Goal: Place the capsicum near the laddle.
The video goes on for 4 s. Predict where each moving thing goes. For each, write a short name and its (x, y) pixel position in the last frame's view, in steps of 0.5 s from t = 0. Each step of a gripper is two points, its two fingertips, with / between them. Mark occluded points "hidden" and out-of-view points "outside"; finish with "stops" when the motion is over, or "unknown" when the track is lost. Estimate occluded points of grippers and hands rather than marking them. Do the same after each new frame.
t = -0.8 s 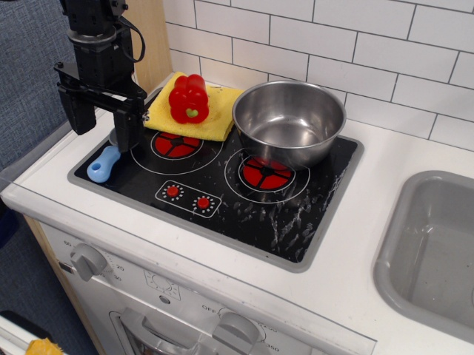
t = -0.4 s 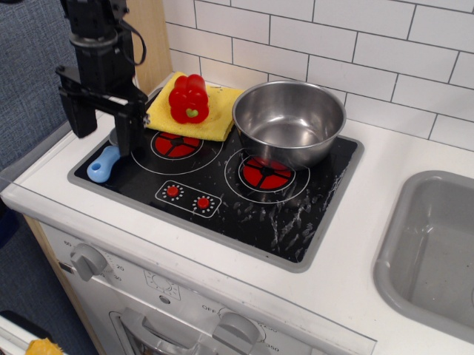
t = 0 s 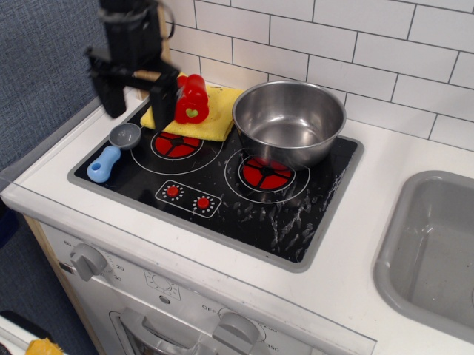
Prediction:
red capsicum: (189, 99) (189, 99) (187, 95) (181, 85) (175, 75) (137, 118) (126, 154) (126, 171) (126, 184)
black robot gripper: (115, 116)/(161, 129) (144, 87)/(192, 96) (160, 71)/(209, 77) (156, 75)/(204, 80) (151, 78)/(199, 83) (118, 116)/(160, 128) (109, 153)/(148, 169) (109, 169)/(148, 187) (116, 160)/(155, 181)

